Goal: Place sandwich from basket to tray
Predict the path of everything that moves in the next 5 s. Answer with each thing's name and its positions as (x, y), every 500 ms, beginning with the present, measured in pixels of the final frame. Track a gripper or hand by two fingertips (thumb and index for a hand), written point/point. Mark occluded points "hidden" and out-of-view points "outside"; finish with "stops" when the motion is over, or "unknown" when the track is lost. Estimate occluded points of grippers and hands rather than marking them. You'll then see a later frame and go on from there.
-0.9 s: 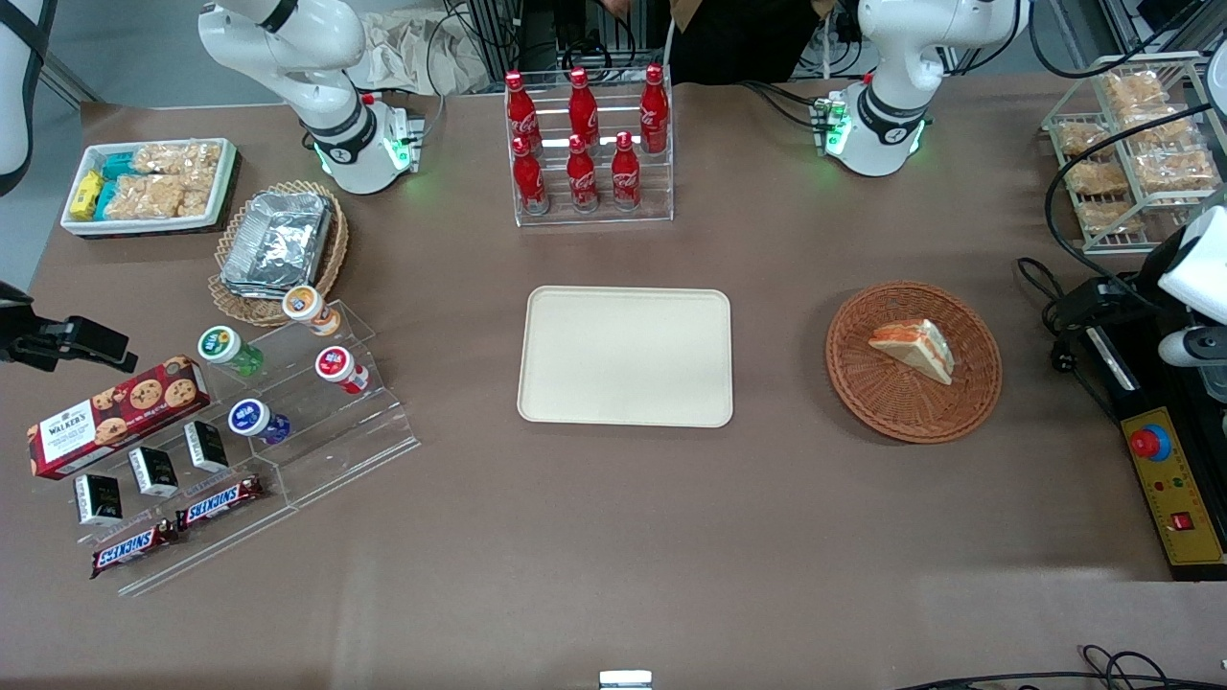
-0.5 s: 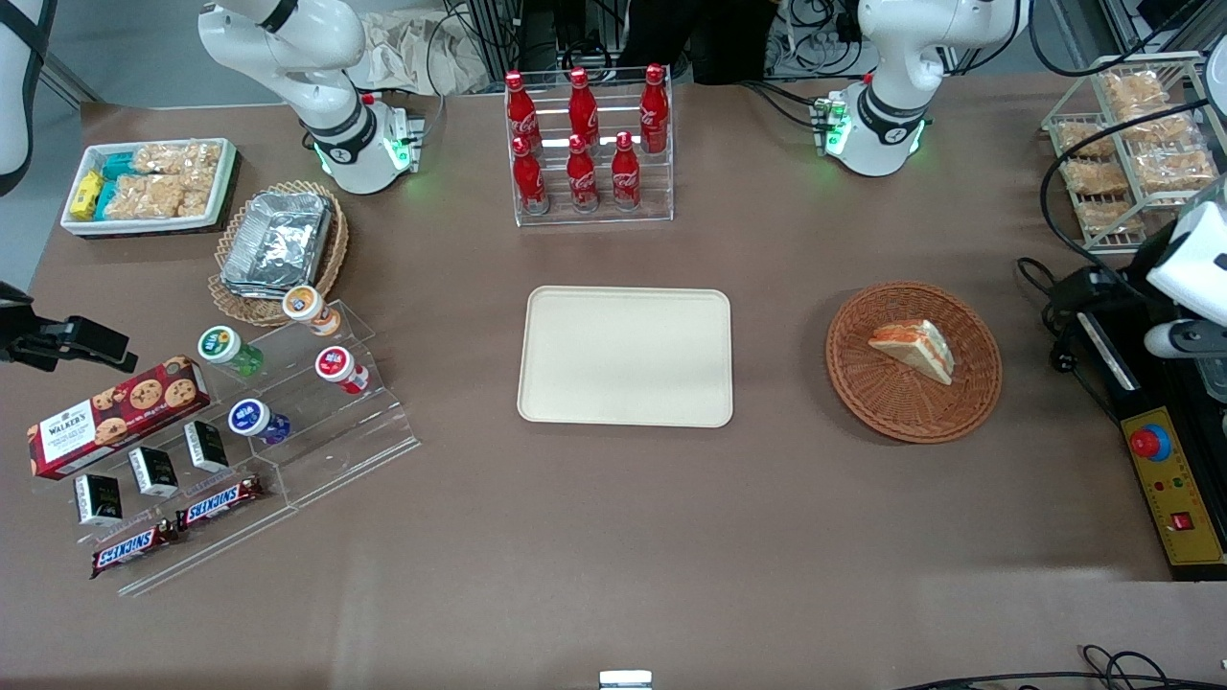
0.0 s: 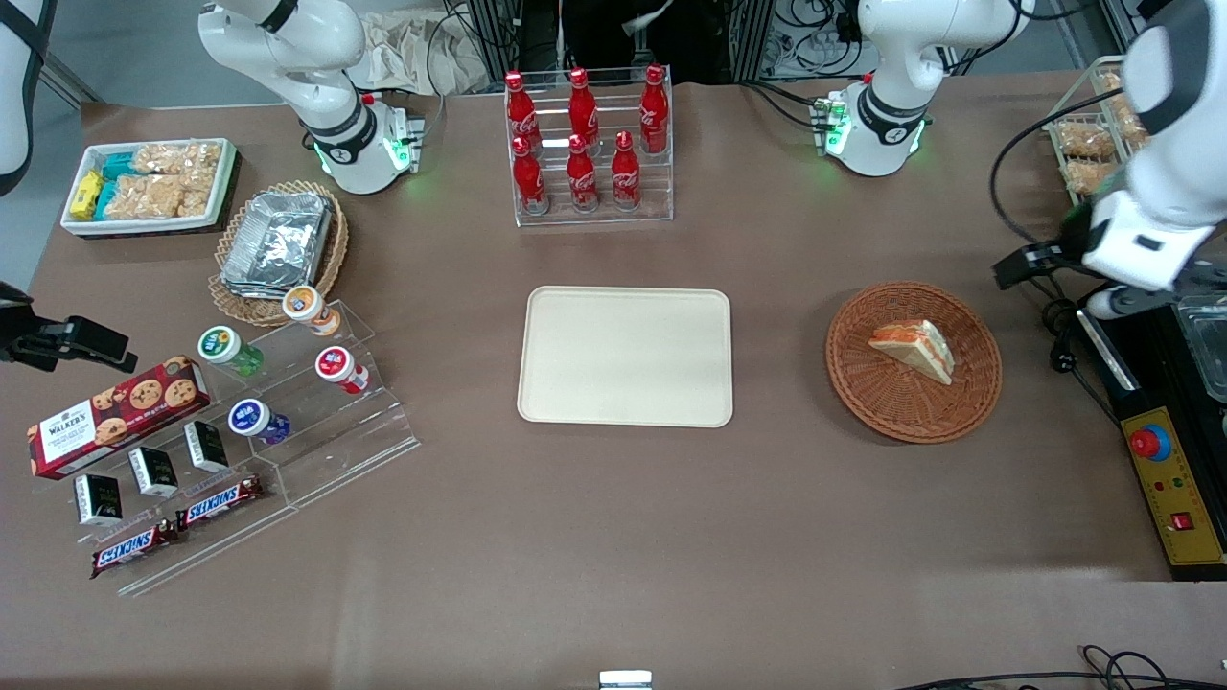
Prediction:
triangular sandwich: (914, 347) (914, 347) (914, 347) (915, 347) (925, 345) (991, 324) (976, 307) (880, 308) hidden (698, 364) (698, 366)
person's hand: outside outside (548, 48)/(541, 61) (514, 69)/(504, 81) (514, 74)/(504, 86) (565, 55)/(555, 69) (643, 31)/(629, 48) (648, 25)/(636, 44) (581, 49)/(572, 66) (589, 66)/(579, 78) (622, 66)/(609, 79)
gripper: (1002, 286)/(1068, 267) (956, 326)/(991, 285) (930, 363)/(953, 320) (903, 372)/(921, 332) (917, 352)/(927, 334) (986, 324)/(1000, 309) (1009, 294)/(1025, 284) (868, 293)/(886, 289) (764, 311)/(780, 312) (697, 334)/(710, 335) (691, 345)/(707, 346)

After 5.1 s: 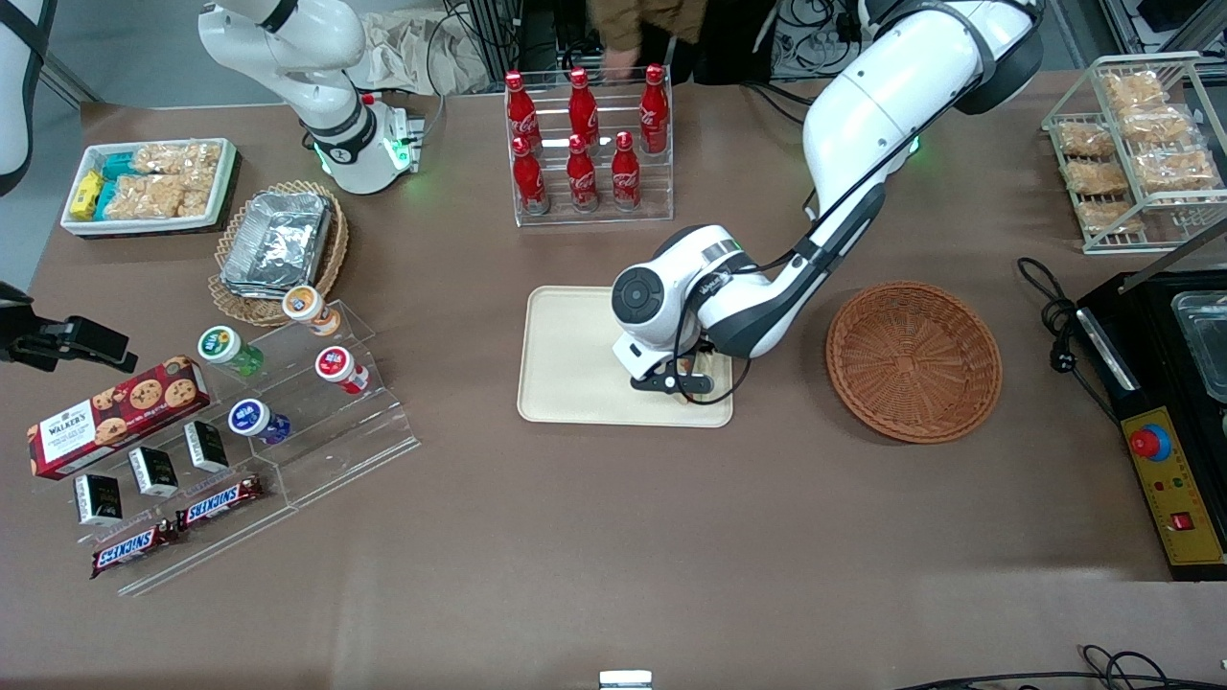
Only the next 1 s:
person's hand: (633, 65)/(619, 79) (732, 26)/(722, 42) (726, 17)/(715, 32)
gripper: (686, 349)/(712, 350) (717, 363)/(774, 356) (883, 380)/(954, 373)

